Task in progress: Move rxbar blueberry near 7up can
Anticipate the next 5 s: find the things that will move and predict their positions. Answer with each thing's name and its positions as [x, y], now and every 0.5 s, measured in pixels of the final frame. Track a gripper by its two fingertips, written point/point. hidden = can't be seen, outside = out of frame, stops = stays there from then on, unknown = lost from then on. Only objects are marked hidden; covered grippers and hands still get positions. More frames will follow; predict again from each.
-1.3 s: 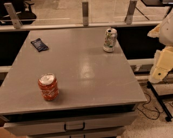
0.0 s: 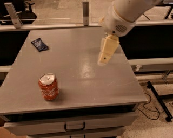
dark blue rxbar blueberry bar: [40, 45] [40, 45] [40, 45] [40, 45] [40, 45] [40, 45] [39, 45] [38, 46] [39, 44] [41, 41] [42, 41]
robot gripper: [101, 64]/[99, 24] [82, 61]/[81, 20] [66, 59]/[67, 21] [50, 57]/[53, 25] [37, 56]/[42, 31] [33, 56]/[40, 36] [32, 54]/[38, 40] [33, 51]/[37, 44] [36, 48]/[38, 44] [38, 45]/[40, 41] [39, 44]/[41, 40]

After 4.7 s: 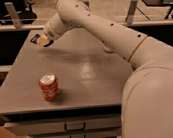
dark blue rxbar blueberry bar: [42, 40] [45, 40] [60, 40] [76, 41] [89, 44] [100, 48] [108, 51] [114, 53] [119, 53] [119, 53] [120, 60]
robot gripper: [39, 44]/[41, 40] [43, 44]/[44, 40] [58, 43]/[59, 40] [74, 44]/[75, 40] [86, 48]/[87, 44] [97, 52]/[98, 48] [104, 55]/[105, 51] [111, 57]/[112, 53] [116, 57]/[116, 53] [114, 54]/[116, 49] [112, 54]/[115, 47]

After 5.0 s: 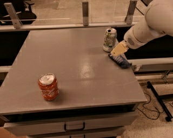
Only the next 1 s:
robot gripper: [112, 54]/[115, 47] [108, 57]/[116, 39] [105, 54]/[114, 34]

